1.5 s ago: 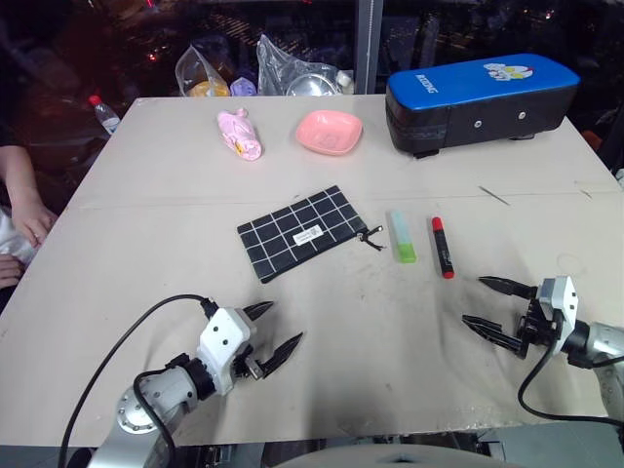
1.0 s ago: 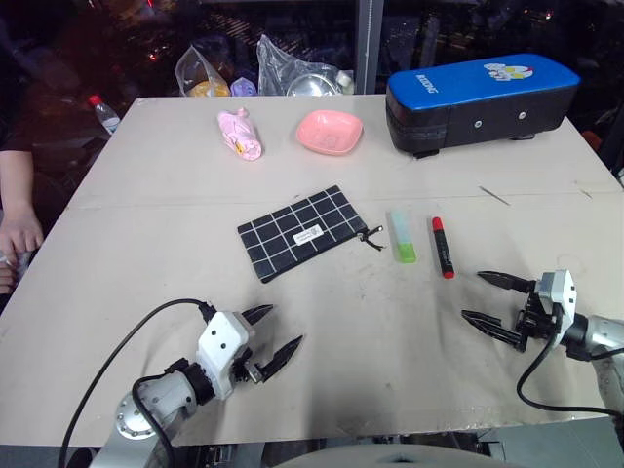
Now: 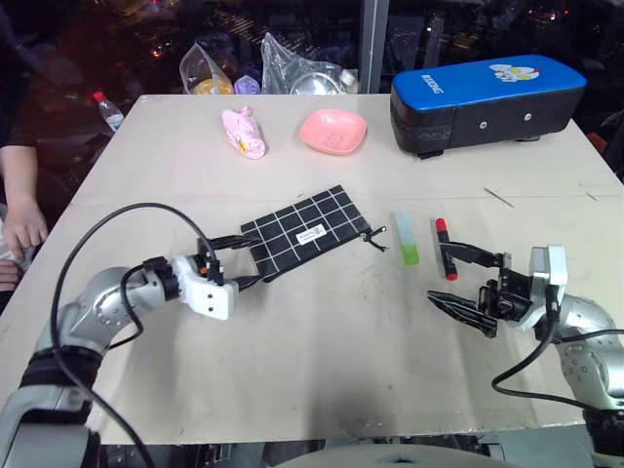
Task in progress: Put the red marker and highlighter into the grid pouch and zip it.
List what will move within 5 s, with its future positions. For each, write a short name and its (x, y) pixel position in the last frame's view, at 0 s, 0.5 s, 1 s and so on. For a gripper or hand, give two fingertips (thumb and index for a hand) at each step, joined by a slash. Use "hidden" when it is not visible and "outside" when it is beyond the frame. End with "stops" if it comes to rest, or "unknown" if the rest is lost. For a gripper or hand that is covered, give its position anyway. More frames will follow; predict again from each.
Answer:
black grid pouch: (305, 232) (316, 218) (327, 204) (343, 192) (349, 185) (366, 179) (362, 196) (358, 201) stops
left gripper: (261, 240)/(263, 276) (281, 216)/(281, 250) (301, 193)/(298, 224) (333, 192)/(327, 205) (332, 193)/(331, 200) (328, 193)/(332, 198) (333, 200)/(336, 206) stops
right gripper: (438, 245)/(427, 293) (437, 240)/(424, 289) (436, 236)/(421, 284) (436, 238)/(421, 284) (439, 228)/(421, 269) (448, 193)/(418, 212) (434, 206)/(417, 216) (428, 211)/(417, 216) (422, 211)/(415, 216) (417, 211)/(412, 216) (412, 212)/(407, 216)

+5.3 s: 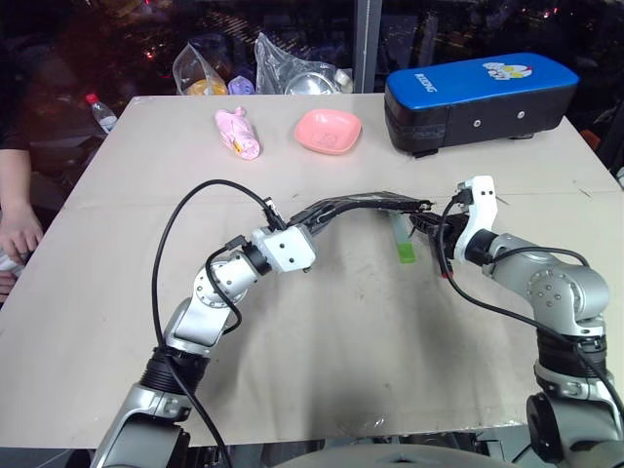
black grid pouch: (359, 205) (362, 217) (365, 228) (367, 230) (371, 232) (372, 229) (369, 226) (371, 225) (358, 217) (327, 195) (322, 192)
left gripper: (332, 205)/(335, 211) (336, 224)/(338, 230) (338, 242)/(339, 248) (341, 246)/(342, 253) (344, 247)/(345, 254) (345, 244)/(347, 251) (343, 241)/(345, 248) (342, 239)/(344, 246) (334, 228)/(337, 235) (298, 207)/(302, 212) (291, 203)/(294, 208)
right gripper: (414, 213)/(409, 216) (415, 222)/(412, 227) (410, 233)/(409, 239) (385, 239)/(383, 245) (359, 255)/(357, 261) (361, 253)/(355, 280) (412, 222)/(405, 245) (394, 219)/(392, 223) (357, 200)/(355, 232) (412, 205)/(387, 235) (410, 233)/(397, 247)

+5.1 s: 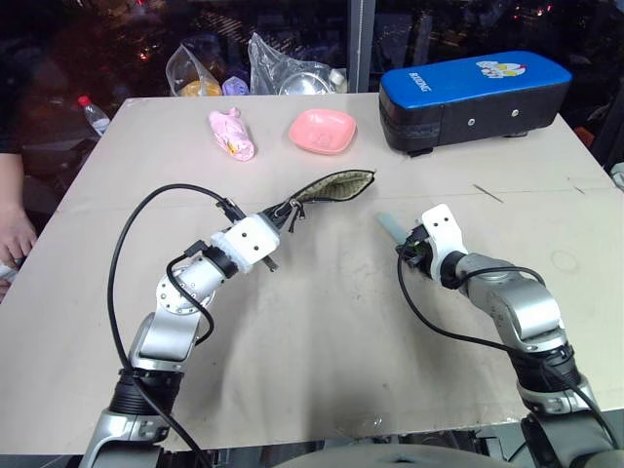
black grid pouch: (322, 192) (336, 197) (345, 196) (359, 201) (361, 202) (356, 199) (355, 198) (356, 199) (357, 200) (360, 200) (363, 203)
green highlighter: (399, 234) (401, 181) (367, 193) (375, 211) (387, 214) (385, 205) (385, 202) (385, 205) (388, 207) hidden (392, 210)
red and black marker: hidden (440, 247) (438, 246) (439, 246) (441, 247) (441, 247) (448, 248) (426, 218) (396, 194) hidden (367, 203)
left gripper: (291, 203)/(294, 208) (305, 204)/(309, 210) (325, 216)/(329, 222) (331, 218)/(335, 224) (324, 208)/(328, 214) (317, 204)/(321, 210) (317, 205)/(321, 211) (320, 207)/(324, 213) (326, 209)/(330, 215) stops
right gripper: (407, 240)/(398, 250) (410, 180)/(403, 199) (374, 189)/(369, 206) (370, 183)/(367, 222) (386, 167)/(383, 225) (428, 206)/(412, 240) (452, 240)/(437, 253) (419, 212)/(415, 222) (380, 184)/(379, 206) (363, 170)/(361, 220) (396, 163)/(390, 218)
human hand on the right: (36, 239)/(28, 254) (37, 236)/(29, 253) (34, 238)/(26, 254) (36, 237)/(28, 253) (40, 234)/(33, 250) (42, 232)/(34, 247) (48, 224)/(41, 237) (46, 220)/(38, 235) (37, 222)/(29, 243) (35, 232)/(28, 249) (14, 249)/(7, 267)
human hand on the left: (4, 279)/(9, 287) (4, 277)/(10, 285) (3, 279)/(7, 287) (4, 277)/(9, 285) (7, 274)/(13, 282) (9, 271)/(15, 279) (18, 258)/(24, 267) (16, 238)/(22, 247) (12, 224)/(19, 237) outside outside

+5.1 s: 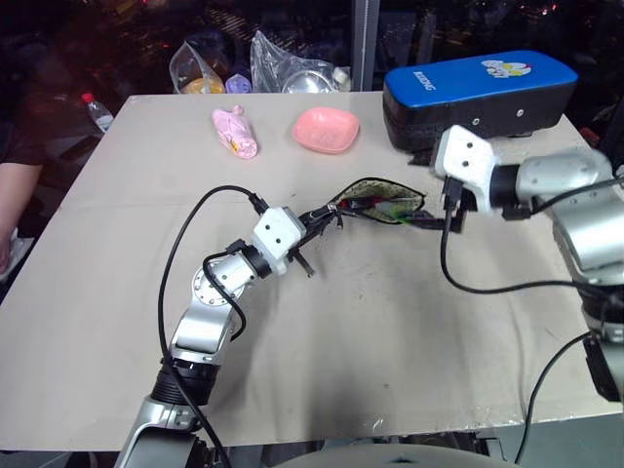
black grid pouch: (364, 204) (366, 204) (364, 205) (363, 204) (365, 204) (368, 202) (369, 200) (364, 197) (374, 202) (376, 201) (376, 214)
left gripper: (329, 210)/(332, 215) (329, 210)/(332, 215) (329, 210)/(332, 215) (327, 210)/(331, 215) (329, 210)/(332, 215) (331, 208)/(335, 214) (332, 206)/(336, 211) (331, 200)/(335, 206) (348, 211)/(353, 215) (349, 216)/(354, 220) (337, 229)/(342, 233)
right gripper: (406, 162)/(398, 217) (410, 199)/(399, 249) (409, 212)/(392, 259) (395, 205)/(379, 253) (347, 195)/(330, 234) (340, 202)/(322, 238) (335, 203)/(323, 226) (343, 175)/(337, 185) (367, 169)/(362, 175) (381, 166)/(377, 172) (442, 155)/(439, 159)
human hand on the right: (9, 253)/(2, 271) (21, 247)/(10, 262) (31, 226)/(19, 242) (34, 212)/(19, 224) (23, 214)/(38, 217) (20, 223)/(32, 230) (19, 236)/(26, 246) (16, 261)/(3, 276) outside outside (25, 248)/(14, 261)
human hand on the left: outside outside (3, 248)/(3, 259) (19, 226)/(28, 231) (23, 222)/(40, 227) (16, 229)/(31, 236) (9, 240)/(21, 250) outside outside outside outside

